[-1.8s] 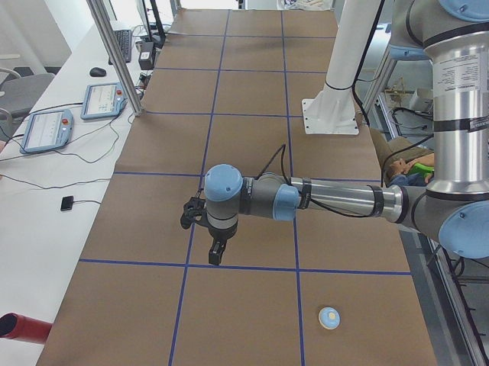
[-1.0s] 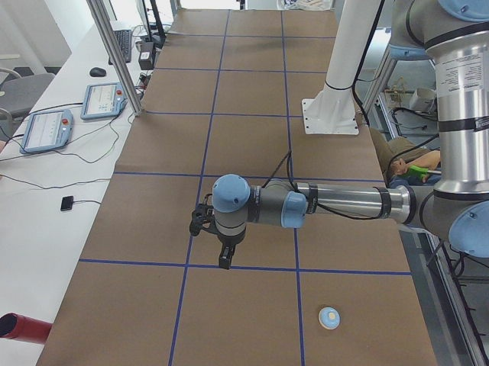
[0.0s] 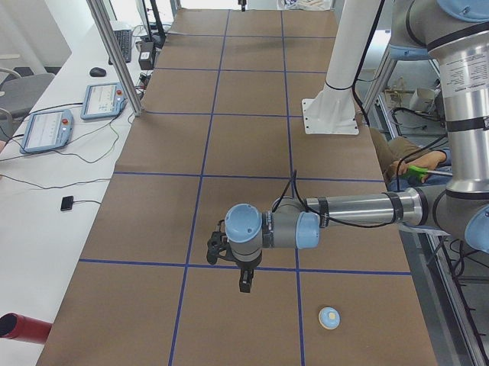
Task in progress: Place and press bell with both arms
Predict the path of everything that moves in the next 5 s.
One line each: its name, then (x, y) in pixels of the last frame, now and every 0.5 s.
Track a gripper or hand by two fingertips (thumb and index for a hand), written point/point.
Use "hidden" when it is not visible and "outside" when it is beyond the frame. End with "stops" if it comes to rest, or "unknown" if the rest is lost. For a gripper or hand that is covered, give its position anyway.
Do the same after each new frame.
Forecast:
hand on the right: (410, 165)/(402, 172) (410, 165)/(403, 172) (410, 165)/(403, 171) (411, 166)/(409, 174) (411, 166)/(418, 179) (412, 166)/(422, 181) stops
robot's left gripper: (249, 286)/(253, 258) (275, 304)/(275, 275) (299, 317)/(296, 288) (316, 337)/(311, 306) (319, 340)/(312, 310) (333, 335)/(325, 306) (337, 336)/(330, 307) (333, 333)/(326, 304) (331, 331)/(325, 302) stops

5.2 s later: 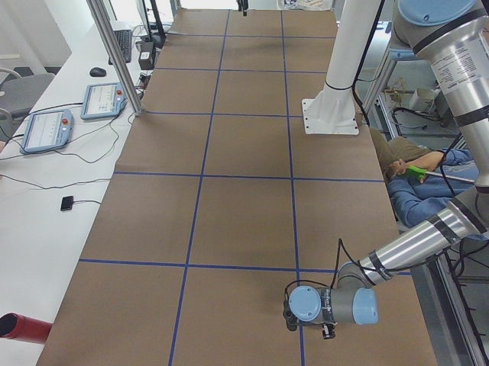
small blue bell: hidden hidden hidden (258, 183) (242, 123) (236, 110) stops
robot's left gripper: (331, 327)/(326, 305) (322, 311)/(319, 291) (291, 254)/(288, 237) (250, 189)/(249, 175) (239, 124)/(239, 114) (235, 116)/(235, 106) (236, 117)/(237, 108) (237, 117)/(237, 108) (237, 117)/(238, 106) (227, 107)/(227, 94) (223, 120)/(223, 104)
robot's right gripper: (246, 18)/(242, 13) (246, 18)/(242, 14) (246, 18)/(241, 14) (245, 18)/(241, 13) (245, 18)/(241, 14) (245, 19)/(240, 15) (245, 20)/(240, 15) (245, 20)/(241, 16) (244, 21)/(240, 16) (237, 23)/(233, 18) (228, 46)/(227, 40)

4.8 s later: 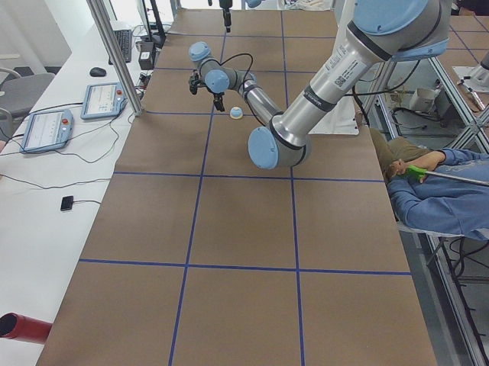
hand on the right: (411, 166)/(421, 182) (411, 166)/(421, 182) (411, 166)/(421, 182) (411, 166)/(421, 182) (411, 166)/(421, 182) (411, 166)/(421, 182) (411, 166)/(421, 182) (411, 166)/(421, 182) (411, 166)/(421, 182) (411, 167)/(414, 177) (412, 169)/(404, 170)
robot's left gripper: (223, 111)/(223, 97) (226, 134)/(227, 117) (228, 140)/(230, 123) stops
robot's right gripper: (230, 33)/(228, 28) (229, 72)/(230, 63) (227, 102)/(229, 93) (232, 110)/(233, 100) (234, 114)/(235, 105) (235, 117)/(236, 108) (236, 118)/(237, 109) (236, 118)/(237, 110) (236, 118)/(237, 109) (233, 115)/(234, 105) (235, 110)/(235, 107)

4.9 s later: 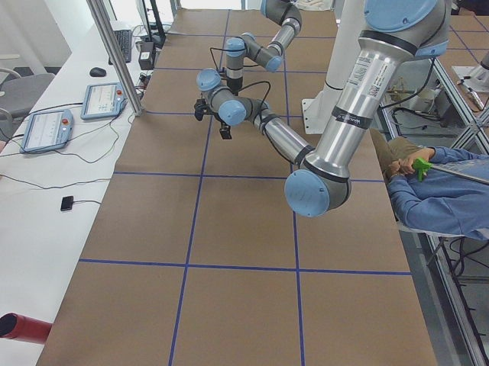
hand on the left: (397, 163)/(389, 172) (398, 162)/(389, 169) (399, 162)/(389, 168) (398, 162)/(389, 168) (398, 161)/(389, 167) (398, 157)/(390, 163) (398, 154)/(391, 159) (398, 153)/(392, 157) (398, 156)/(391, 162) (398, 159)/(390, 166) (397, 162)/(389, 170)
robot's left gripper: (229, 139)/(232, 121) (229, 139)/(231, 122) (229, 139)/(232, 121) (229, 138)/(232, 120) (229, 140)/(232, 122) (221, 168)/(227, 149) (213, 207)/(223, 187) (202, 248)/(214, 225) (202, 275)/(214, 250) (202, 272)/(212, 246) (209, 268)/(219, 242)
robot's right gripper: (234, 111)/(235, 107) (236, 108)/(236, 108) (237, 109)/(237, 109) (236, 107)/(236, 107) (233, 92)/(233, 92) (230, 66)/(230, 66) (229, 37)/(229, 36) (239, 17)/(238, 12) (242, 11)/(241, 5) stops

